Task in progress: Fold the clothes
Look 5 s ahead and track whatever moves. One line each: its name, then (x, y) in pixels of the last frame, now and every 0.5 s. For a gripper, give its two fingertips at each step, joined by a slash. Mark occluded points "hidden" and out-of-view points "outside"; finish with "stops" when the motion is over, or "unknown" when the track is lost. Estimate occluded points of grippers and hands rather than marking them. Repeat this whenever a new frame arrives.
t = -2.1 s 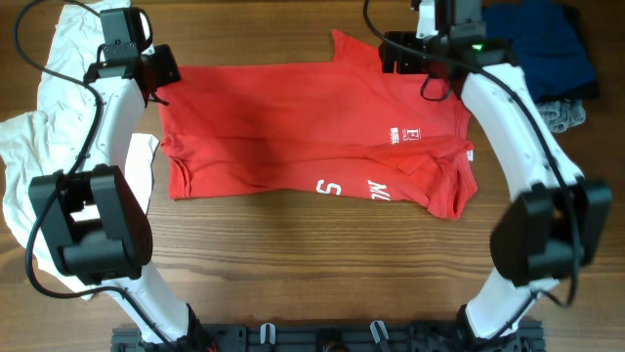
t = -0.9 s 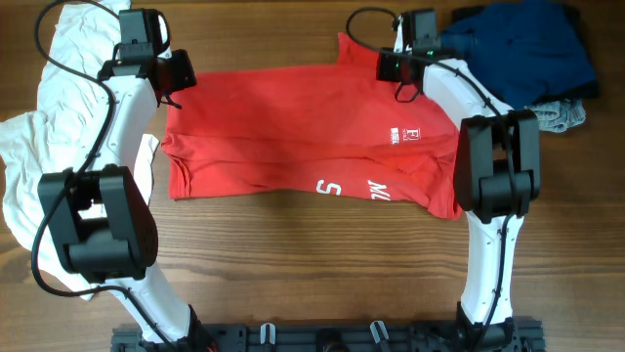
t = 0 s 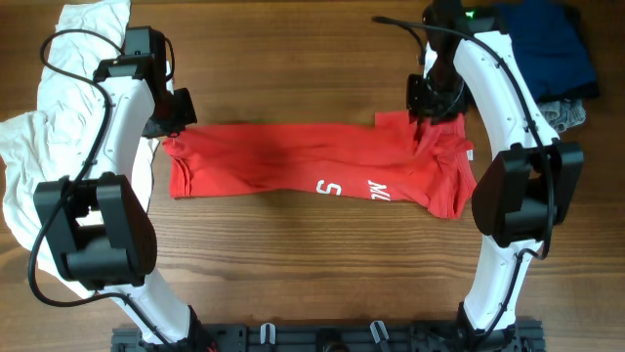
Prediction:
red T-shirt: (330, 160) (330, 160) (330, 160) (328, 154) (321, 123) (324, 126) (329, 150) (331, 157) stops
robot's left gripper: (178, 127)/(178, 127) (178, 126)/(178, 126) (178, 126)/(178, 126) (175, 94)/(175, 94) (165, 38)/(165, 38) (165, 70)/(165, 70) (153, 104)/(153, 104) (135, 133)/(179, 116) (150, 132)/(195, 125) (163, 144)/(205, 140) (182, 150)/(194, 150)
robot's right gripper: (412, 122)/(432, 125) (401, 102)/(432, 105) (396, 121)/(420, 126) (412, 95)/(413, 95) (423, 32)/(423, 32) (433, 44)/(434, 44) (428, 124)/(428, 124) (415, 147)/(444, 156) (417, 119)/(450, 127) (416, 116)/(448, 125) (415, 113)/(448, 122)

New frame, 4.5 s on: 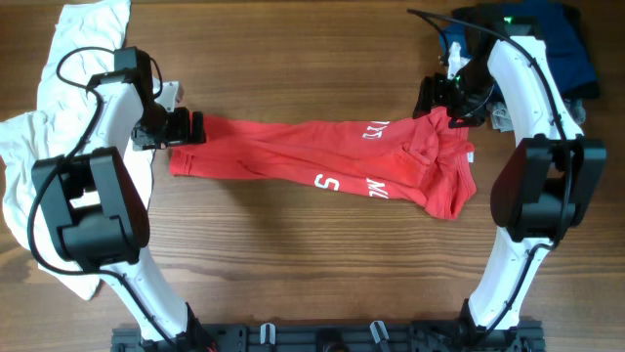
red T-shirt: (334, 157) (334, 157) (309, 155) (312, 155) (315, 154) (324, 154) (339, 155) stops
robot's left gripper: (163, 144)/(205, 140) (182, 150)/(194, 150) (166, 148)/(166, 148) (148, 138)/(148, 137) (153, 129)/(153, 129) (236, 133)/(236, 133) (297, 141)/(297, 142) (292, 133)/(334, 145) (221, 105)/(268, 104) (199, 112)/(246, 108) (197, 116)/(245, 112)
robot's right gripper: (416, 116)/(448, 125) (415, 113)/(448, 122) (418, 119)/(419, 119) (369, 163)/(369, 163) (377, 162)/(377, 162) (377, 162)/(377, 162) (377, 162)/(377, 162) (377, 161)/(377, 162) (390, 128)/(423, 139) (395, 145)/(437, 153) (396, 146)/(437, 151)

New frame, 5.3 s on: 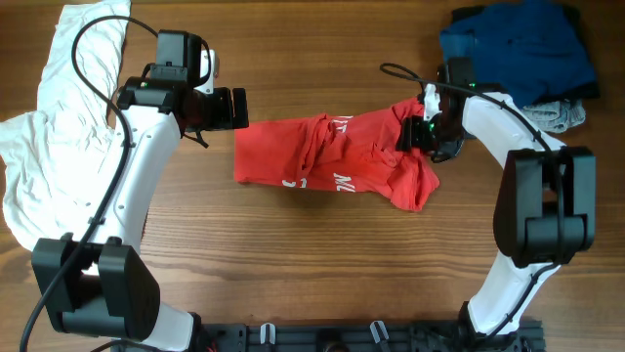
red T-shirt: (340, 154) (337, 154) (373, 158) (351, 154) (330, 151) (309, 148) (309, 146) stops
robot's left gripper: (197, 116)/(245, 112) (197, 117)/(245, 113) (193, 117)/(241, 114) (155, 116)/(206, 109) (133, 115)/(183, 104) stops
robot's right gripper: (398, 152)/(420, 156) (404, 159)/(404, 160) (440, 152)/(441, 152) (373, 137)/(374, 138) (316, 124)/(316, 124) (262, 145)/(289, 142) (306, 121)/(347, 120) (324, 125)/(346, 123) (328, 109)/(335, 108) (316, 93)/(317, 93) (249, 84)/(257, 83)

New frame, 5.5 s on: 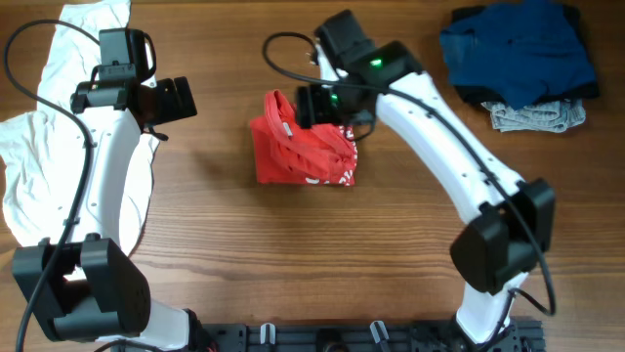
red T-shirt: (304, 143) (304, 143) (303, 143) (302, 144) (300, 148) (298, 152) (298, 152) (298, 152) (299, 152) (339, 124) (355, 117)
robot's right gripper: (299, 123)/(339, 121) (319, 164)/(351, 158) (327, 158)/(328, 158) (268, 190)/(272, 188) (267, 183)/(289, 177) (294, 138)/(308, 135) (289, 137)/(307, 132) (298, 133)/(299, 132) (301, 163)/(330, 156) (343, 130)/(371, 128) (327, 100)/(370, 94)

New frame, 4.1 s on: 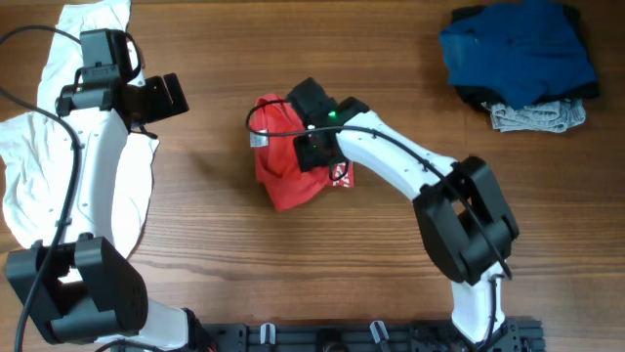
red T-shirt: (300, 152) (349, 117) (356, 117) (360, 116) (366, 119) (398, 105) (510, 31) (592, 37) (599, 59) stops
robot's left gripper: (131, 112)/(179, 97) (132, 112)/(180, 98) (124, 117)/(169, 96) (111, 126)/(154, 100) (111, 126)/(153, 99) (111, 126)/(154, 99) (110, 123)/(152, 96) (109, 119)/(151, 92) stops
robot's right gripper: (305, 162)/(333, 155) (355, 127)/(383, 125) (301, 96)/(345, 86) (292, 106)/(335, 96) (327, 122)/(348, 118) (360, 86)/(363, 86) outside outside (588, 9)/outside (572, 41)/(615, 59) (600, 51)/outside

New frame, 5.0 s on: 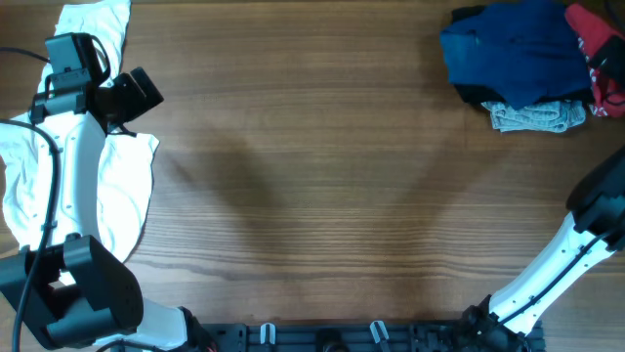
red T-shirt: (602, 61) (602, 62) (602, 62) (602, 62) (604, 57) (615, 37) (606, 21) (567, 21) (526, 44) (529, 51) (526, 52)
robot's right gripper: (600, 51)/outside (618, 64)/(618, 64) (596, 40)/outside (603, 28)/outside (583, 58)/(607, 76) (619, 47)/(620, 48) outside (582, 7)/(584, 7) (479, 60)/(521, 49) outside (493, 31)/(529, 44)

